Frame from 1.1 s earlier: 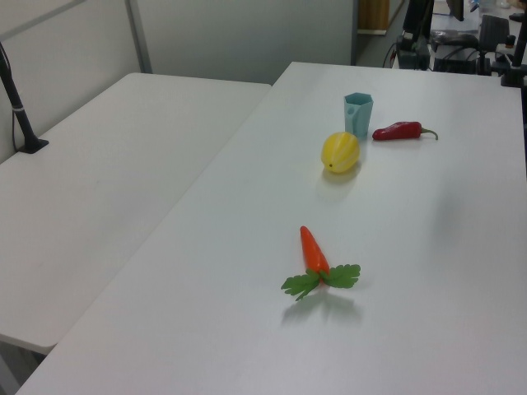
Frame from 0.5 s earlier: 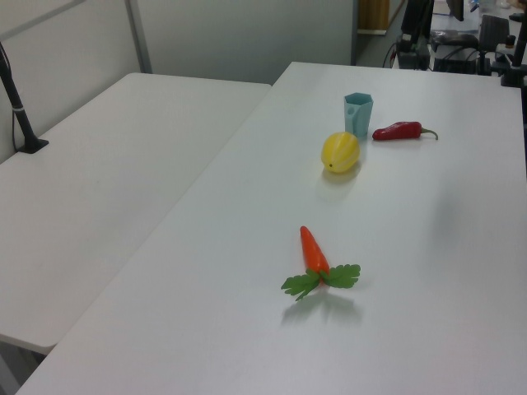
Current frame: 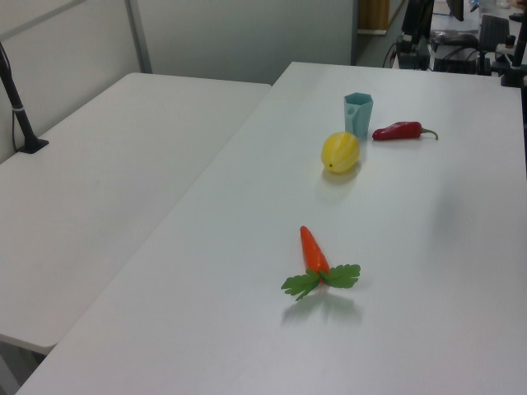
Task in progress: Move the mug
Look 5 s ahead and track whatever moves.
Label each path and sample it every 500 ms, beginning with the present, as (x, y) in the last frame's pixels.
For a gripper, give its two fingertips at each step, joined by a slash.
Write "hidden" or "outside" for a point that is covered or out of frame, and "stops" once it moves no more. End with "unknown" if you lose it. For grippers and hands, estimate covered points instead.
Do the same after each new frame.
teal hexagonal mug: (358, 115) (358, 115) (358, 115) (358, 115) (358, 115) (358, 115) (358, 115) (360, 115) (358, 110) (354, 98) (357, 97)
gripper: (414, 44)/(406, 52) (416, 54)/(393, 60) (403, 59)/(367, 55) (376, 87)/(350, 81) (366, 106)/(344, 100) (364, 116)/(343, 111) (357, 122)/(348, 120) (358, 120)/(349, 118) (358, 117)/(349, 115) (353, 102)/(343, 100) (363, 98)/(352, 99)

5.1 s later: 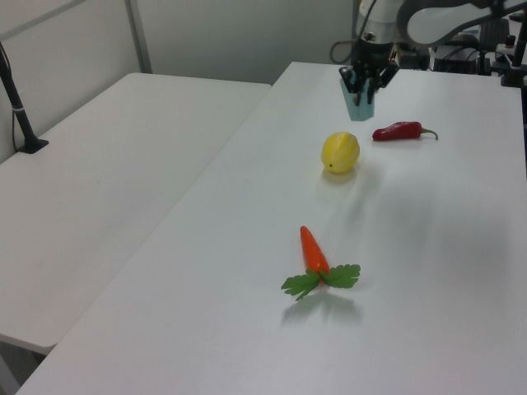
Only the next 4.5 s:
teal hexagonal mug: (358, 97) (392, 128) (425, 150) (423, 171) (415, 172) stops
gripper: (369, 102)/(359, 103) (414, 128)/(409, 134) (457, 138)/(459, 142) (450, 163)/(452, 167) (440, 164)/(443, 169) (436, 163)/(443, 174) (436, 144)/(444, 157) (437, 78)/(437, 86) (449, 50)/(437, 60) (420, 42)/(405, 52)

